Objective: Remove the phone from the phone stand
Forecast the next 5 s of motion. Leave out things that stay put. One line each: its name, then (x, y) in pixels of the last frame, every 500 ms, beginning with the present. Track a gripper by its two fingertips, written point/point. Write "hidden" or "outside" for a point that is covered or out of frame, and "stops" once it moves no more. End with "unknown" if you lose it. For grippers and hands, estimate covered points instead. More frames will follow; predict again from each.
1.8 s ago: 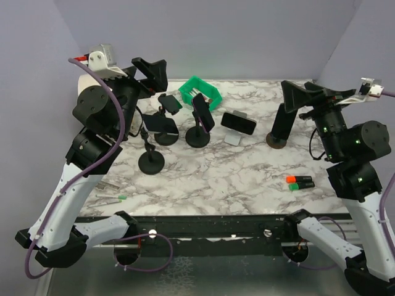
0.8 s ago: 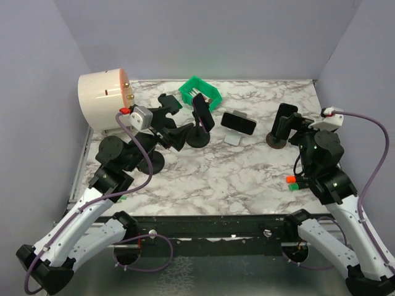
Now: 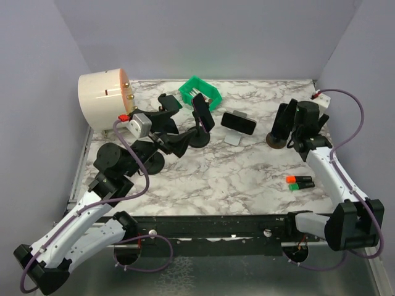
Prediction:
black phone with dark blue edge: (284, 122) (284, 122) (284, 122) (284, 122) (285, 118) (285, 113) (286, 108) (270, 135) (254, 165) (251, 172) (249, 172)
robot's left gripper: (175, 110)/(195, 128) (175, 112)/(196, 130) (175, 112)/(195, 131) (176, 113)/(196, 132) (177, 113)/(197, 133) (177, 114)/(197, 133) (177, 115)/(197, 134) (177, 115)/(197, 135) (179, 115)/(199, 134) (183, 116)/(202, 135) (183, 116)/(203, 135)
robot's right gripper: (286, 115)/(307, 125) (279, 108)/(300, 116) (277, 111)/(297, 118) (277, 111)/(296, 117) (278, 112)/(296, 118) (280, 111)/(297, 117) (284, 106)/(302, 112) (262, 123)/(280, 124) (244, 163)/(261, 163) (242, 167)/(259, 169) (241, 165)/(257, 168)

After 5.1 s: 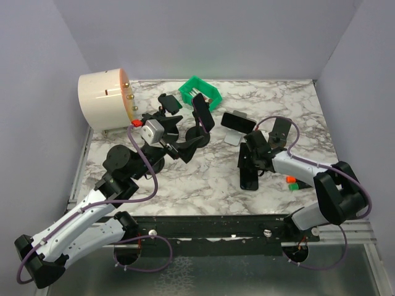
dark phone stand with round wooden base: (278, 133) (278, 133) (278, 133) (278, 133) (278, 133) (278, 133) (278, 133) (278, 130) (277, 105) (265, 99) (263, 110)
robot's right gripper: (240, 164)/(256, 166) (237, 163)/(256, 165) (243, 140)/(264, 143) (284, 127)/(296, 139) (291, 118)/(298, 127) (285, 120)/(291, 126) (282, 124)/(287, 130) (283, 127)/(283, 127) (285, 96)/(285, 96) (266, 94)/(266, 94) (266, 107)/(267, 107)

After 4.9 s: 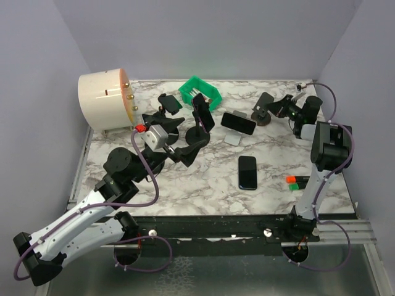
robot's right gripper: (265, 106)/(265, 106) (267, 112)/(271, 112) (285, 90)/(298, 95) (255, 102)/(271, 103) (253, 130)/(264, 132) (252, 125)/(261, 127) (252, 122)/(261, 123) (247, 126)/(253, 126) (248, 125)/(249, 125) stops

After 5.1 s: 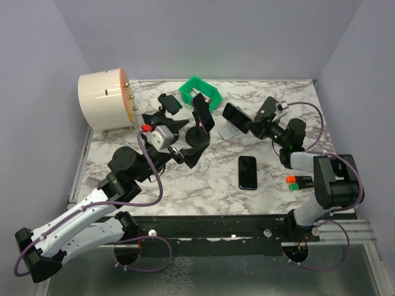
black phone in clear case: (238, 118) (253, 107) (255, 116) (260, 118) (267, 116) (269, 114) (269, 115) (270, 117) (269, 122) (252, 129) (219, 151)
robot's left gripper: (190, 120)/(209, 141) (187, 121)/(206, 143) (197, 123)/(214, 143) (204, 110)/(217, 127) (230, 100)/(239, 116) (249, 107)/(251, 122) (261, 111)/(262, 122) (263, 114)/(263, 117) (264, 117)/(264, 118) (246, 122)/(247, 123) (213, 151)/(213, 153)
robot's right gripper: (246, 124)/(248, 123) (262, 113)/(264, 113) (269, 129)/(271, 127) (274, 130)/(275, 128) (284, 131)/(284, 128) (284, 127)/(284, 124) (284, 128)/(284, 125) (284, 130)/(284, 127) (281, 135)/(277, 121) (271, 138)/(275, 118) (251, 162)/(250, 137)

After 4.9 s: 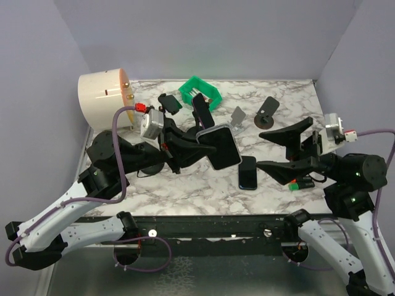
black phone in clear case: (219, 147) (218, 169) (220, 167) (223, 166) (224, 164) (229, 164) (236, 166) (234, 174) (226, 173) (222, 170) (221, 170)
robot's left gripper: (215, 144)/(215, 146) (215, 164)/(215, 166) (217, 165)/(218, 166) (219, 161)/(219, 163) (221, 160)/(221, 161) (220, 151)/(222, 163) (172, 126)/(190, 150) (158, 134)/(180, 153) (146, 134)/(170, 151) (146, 134)/(170, 150) (151, 135)/(175, 151)
robot's right gripper: (256, 160)/(259, 133) (236, 169)/(229, 147) (237, 173)/(230, 151) (232, 169)/(227, 156) (230, 168)/(225, 156) (228, 164)/(228, 163) (240, 161)/(240, 159) (237, 174)/(238, 174) (227, 171)/(228, 171) (223, 170)/(224, 170) (222, 169)/(223, 169)

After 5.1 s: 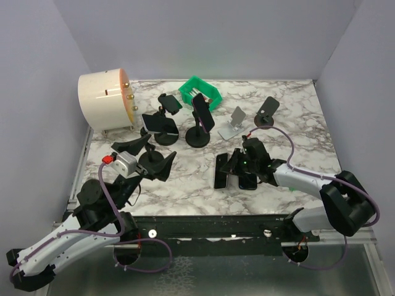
black phone in clear case: (221, 171) (221, 171) (223, 173) (224, 174) (224, 175) (224, 175) (225, 175) stops
robot's left gripper: (152, 135)/(176, 151) (154, 135)/(177, 151) (155, 135)/(178, 152) (156, 135)/(179, 152) (157, 135)/(180, 152) (158, 136)/(181, 152) stops
robot's right gripper: (222, 170)/(223, 170) (221, 170)/(227, 172) (224, 172)/(231, 174) (227, 174)/(234, 176) (216, 168)/(221, 168) (205, 172)/(210, 172) (207, 172)/(212, 172) (213, 173)/(218, 173) (217, 174)/(223, 174) (214, 174)/(219, 173) (222, 197)/(224, 196)

